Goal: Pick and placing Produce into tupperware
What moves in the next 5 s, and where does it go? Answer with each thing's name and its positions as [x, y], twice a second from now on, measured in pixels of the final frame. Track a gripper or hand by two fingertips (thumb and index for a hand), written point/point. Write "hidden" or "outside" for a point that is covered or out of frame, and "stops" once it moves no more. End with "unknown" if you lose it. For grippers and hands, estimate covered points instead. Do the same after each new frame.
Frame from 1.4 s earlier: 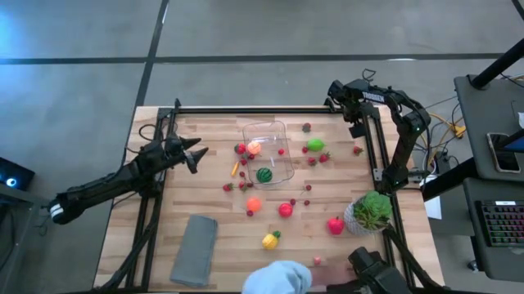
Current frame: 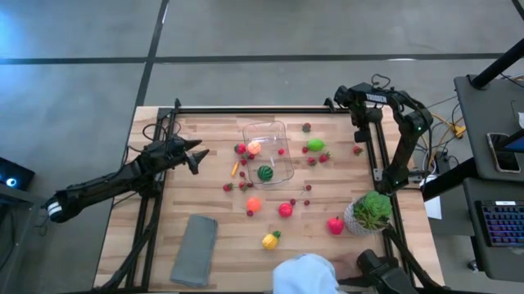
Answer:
human hand: [357, 271]/[363, 257] [356, 268]/[363, 254] [356, 265]/[364, 251] [355, 263]/[364, 248] [356, 260]/[363, 246] stops

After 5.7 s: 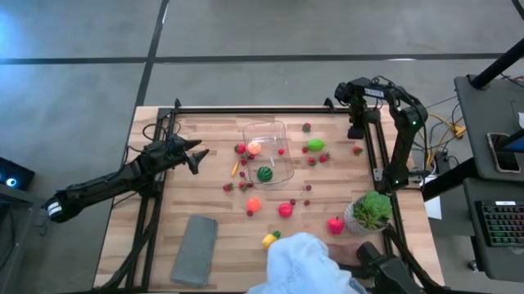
dark red cherry: hidden hidden [332, 114] [303, 118] [275, 122] [270, 136] [274, 154] [279, 166] stops
human hand: [359, 261]/[365, 247] [361, 265]/[359, 251] [340, 276]/[341, 265] outside outside outside outside outside outside outside outside
robot's right gripper: [360, 133]/[359, 135] [352, 121]/[353, 124] [330, 114]/[332, 116] [302, 117]/[305, 119] [273, 119]/[276, 120] [270, 134]/[273, 136] [271, 140]/[278, 146] [285, 140]/[295, 151] [317, 139]/[323, 152] [316, 140]/[330, 148] [312, 151]/[326, 156]

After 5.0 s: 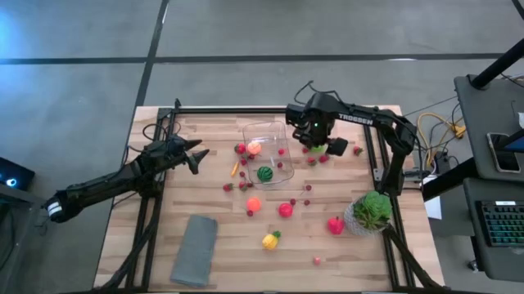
robot's left gripper: [202, 144]/[209, 152] [202, 144]/[209, 152] [202, 144]/[209, 152] [202, 143]/[209, 152] [202, 144]/[209, 152] [201, 142]/[208, 150] [203, 133]/[208, 141] [188, 119]/[187, 127] [180, 114]/[173, 122] [202, 143]/[207, 152] [215, 171]/[216, 183]
robot's right gripper: [312, 151]/[326, 156] [303, 149]/[319, 153] [288, 123]/[303, 121] [287, 133]/[301, 129] [338, 148]/[344, 136] [340, 139]/[350, 132] [343, 130]/[355, 127] [338, 131]/[349, 127] [335, 126]/[346, 122] stops

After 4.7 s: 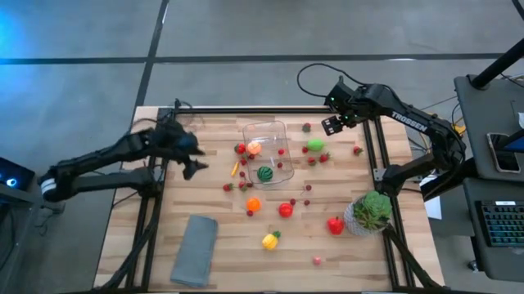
red toy strawberry: [228, 187] [228, 187] [228, 187] [228, 187] [243, 163] [263, 151] [276, 158] stops
robot's left gripper: [206, 155]/[209, 165] [221, 173]/[222, 185] [230, 180]/[230, 193] [229, 183]/[230, 191] [235, 159]/[237, 165] [267, 139]/[269, 146] [262, 136]/[266, 152] [249, 119]/[255, 135] [249, 120]/[255, 136] stops
robot's right gripper: [335, 127]/[346, 122] [336, 127]/[346, 122] [336, 127]/[347, 122] [336, 127]/[346, 122] [336, 128]/[347, 122] [342, 130]/[352, 123] [354, 145]/[365, 135] [353, 156]/[364, 147] [351, 154]/[360, 147] [354, 153]/[359, 148] [351, 152]/[356, 149]

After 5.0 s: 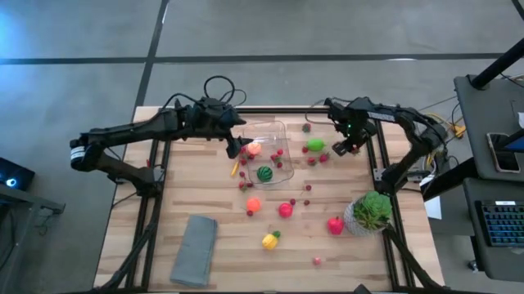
red toy strawberry: [275, 158] [275, 158] [275, 158] [275, 158] [275, 158] [275, 158] [275, 158] [275, 158] [275, 159] [275, 167] [275, 175]
red toy strawberry: [355, 150] hidden [260, 139] stops
large red toy strawberry: [240, 149] [240, 149] [240, 149] [240, 149] [240, 149] [240, 149] [241, 149] [256, 148] [268, 146] [267, 144] [266, 141]
robot's left gripper: [246, 122]/[252, 138] [232, 140]/[238, 155] [220, 143]/[227, 157] [232, 143]/[234, 159] [237, 137]/[239, 153] [241, 143]/[242, 156] [238, 144]/[238, 151] [249, 121]/[251, 129] [263, 134]/[267, 145] [248, 126]/[253, 140] [232, 127]/[239, 140]
robot's right gripper: [351, 152]/[356, 149] [304, 137]/[309, 134] [282, 141]/[288, 133] [294, 115]/[304, 103] [322, 108]/[337, 98] [329, 118]/[343, 109] [323, 118]/[337, 109] [324, 116]/[338, 109] [323, 118]/[340, 113] [309, 118]/[324, 115] [303, 128]/[317, 125]

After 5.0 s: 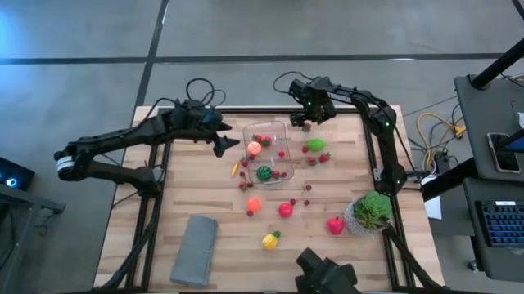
red toy strawberry: [306, 127] [307, 128] [307, 128] hidden hidden hidden [269, 158] [266, 154] stops
robot's left gripper: [232, 127]/[239, 140] [231, 131]/[239, 142] [231, 130]/[239, 142] [231, 131]/[238, 144] [219, 150]/[226, 162] [221, 155]/[227, 167] [228, 162]/[237, 172] [234, 167]/[239, 173] [235, 170]/[236, 172] [254, 150]/[254, 150] [265, 148]/[267, 155]
robot's right gripper: [303, 128]/[317, 125] [300, 127]/[312, 125] [305, 130]/[313, 129] [305, 121]/[311, 120] [267, 130]/[274, 129] [269, 128]/[282, 125] [286, 122]/[300, 117] [287, 122]/[301, 118] [287, 122]/[301, 117] [290, 123]/[304, 119] [300, 120]/[314, 115]

